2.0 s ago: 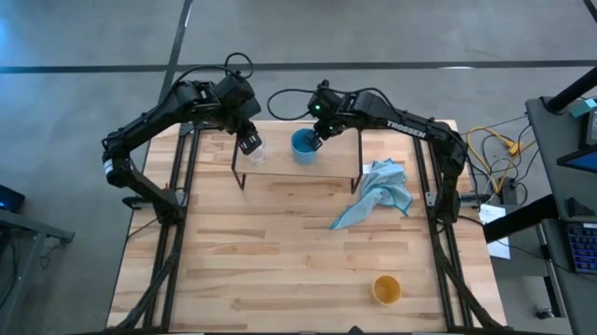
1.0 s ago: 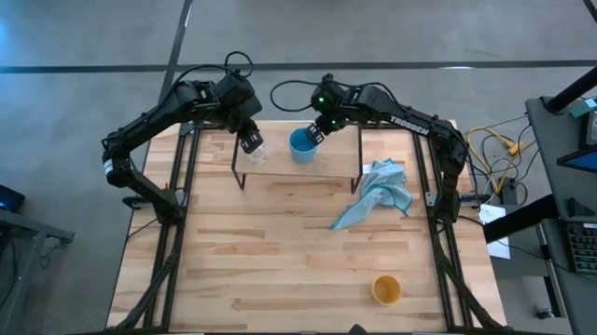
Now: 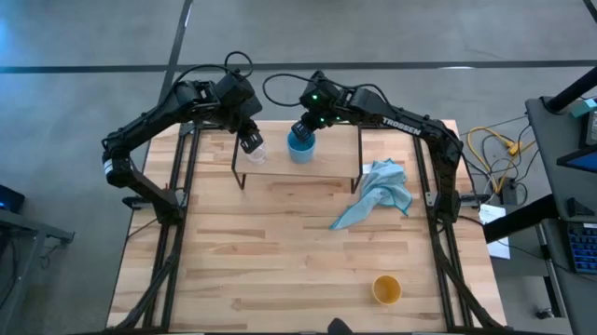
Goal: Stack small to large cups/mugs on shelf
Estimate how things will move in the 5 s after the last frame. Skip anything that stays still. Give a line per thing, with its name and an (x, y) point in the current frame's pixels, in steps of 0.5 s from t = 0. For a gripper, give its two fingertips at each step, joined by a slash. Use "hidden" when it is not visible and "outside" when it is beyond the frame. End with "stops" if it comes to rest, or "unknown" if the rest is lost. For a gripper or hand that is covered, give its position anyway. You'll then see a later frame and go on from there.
yellow cup: (386, 289) (386, 289) (386, 289) (386, 289) (386, 289) (386, 289) (386, 289) (386, 289) (386, 284) (385, 269) (383, 255)
robot's right gripper: (300, 122)/(300, 122) (321, 119)/(321, 119) (366, 155)/(367, 154) (368, 197)/(370, 193) (401, 255)/(403, 251) (393, 278)/(395, 275) (391, 276)/(394, 273) (393, 279)/(396, 276) (390, 281)/(396, 274) (389, 281)/(391, 278) (387, 251)/(388, 251)

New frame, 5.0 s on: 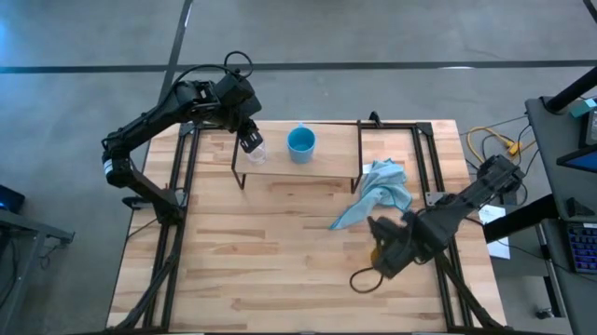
yellow cup: (383, 255) (354, 163) (368, 116) (366, 114) (347, 128) (344, 132) (344, 136) (346, 141) (347, 145) stops
robot's right gripper: (387, 251)/(388, 251) (370, 159)/(370, 159) (384, 109)/(384, 109) (383, 107)/(383, 107) (355, 126)/(355, 126) (348, 131)/(348, 131) (350, 130)/(350, 130) (353, 136)/(353, 136) stops

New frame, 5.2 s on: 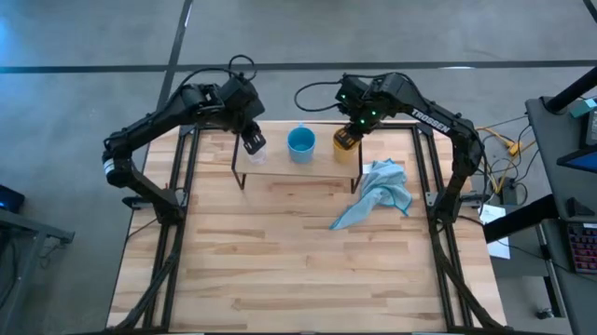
robot's left gripper: (258, 127)/(260, 130) (259, 132)/(260, 135) (255, 116)/(257, 119) (224, 115)/(225, 118) (224, 141)/(223, 145) (203, 153)/(202, 157) (203, 161)/(202, 165) (200, 169)/(199, 173) (220, 166)/(220, 169) (232, 170)/(232, 172) (234, 174)/(235, 177)
robot's right gripper: (350, 137)/(353, 135) (348, 131)/(351, 129) (356, 110)/(359, 108) (391, 116)/(393, 113) (400, 140)/(401, 136) (396, 165)/(396, 161) (388, 185)/(387, 181) (407, 181)/(405, 177) (393, 186)/(392, 182) (382, 191)/(382, 188) (379, 191)/(379, 188)

